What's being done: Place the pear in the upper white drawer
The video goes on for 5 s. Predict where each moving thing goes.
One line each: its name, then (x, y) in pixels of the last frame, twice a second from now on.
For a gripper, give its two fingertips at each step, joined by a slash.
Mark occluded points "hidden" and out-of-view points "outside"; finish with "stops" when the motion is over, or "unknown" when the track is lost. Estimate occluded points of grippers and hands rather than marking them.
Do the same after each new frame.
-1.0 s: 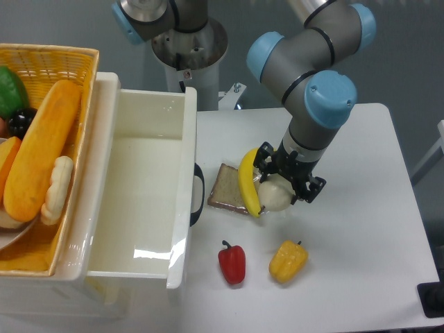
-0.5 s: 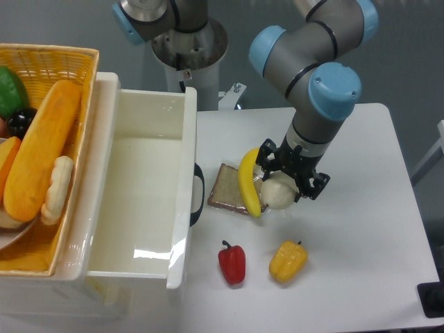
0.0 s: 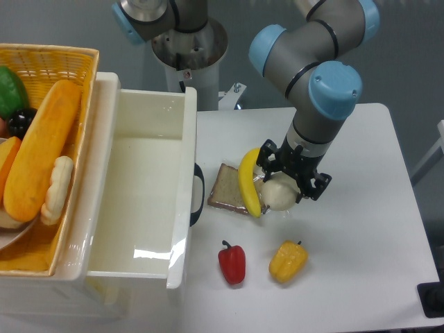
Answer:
pale white pear: (279, 193) (280, 191) (282, 189) (279, 190) (278, 192) (278, 191) (277, 191) (277, 190) (278, 190) (282, 187) (289, 173)
gripper: (290, 196)/(272, 185) (291, 195)/(272, 183) (293, 192)/(275, 180) (290, 193)/(271, 181) (290, 195)/(272, 184) (289, 194)/(271, 182) (290, 194)/(271, 181) (289, 193)/(271, 181) (289, 193)/(271, 181) (292, 191)/(274, 179) (302, 174)/(282, 163)

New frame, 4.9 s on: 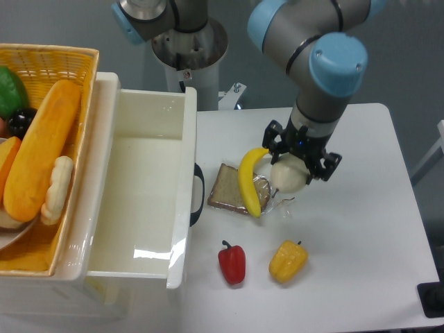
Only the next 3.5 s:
pale white pear: (289, 175) (289, 155) (272, 132) (237, 120) (180, 124) (155, 133) (149, 142) (149, 167)
gripper: (300, 178)/(281, 167) (301, 157)/(279, 148) (288, 134)/(264, 128) (253, 119)/(227, 114) (190, 126)/(162, 118) (168, 137)/(138, 126) (171, 144)/(131, 128) (173, 146)/(128, 128)

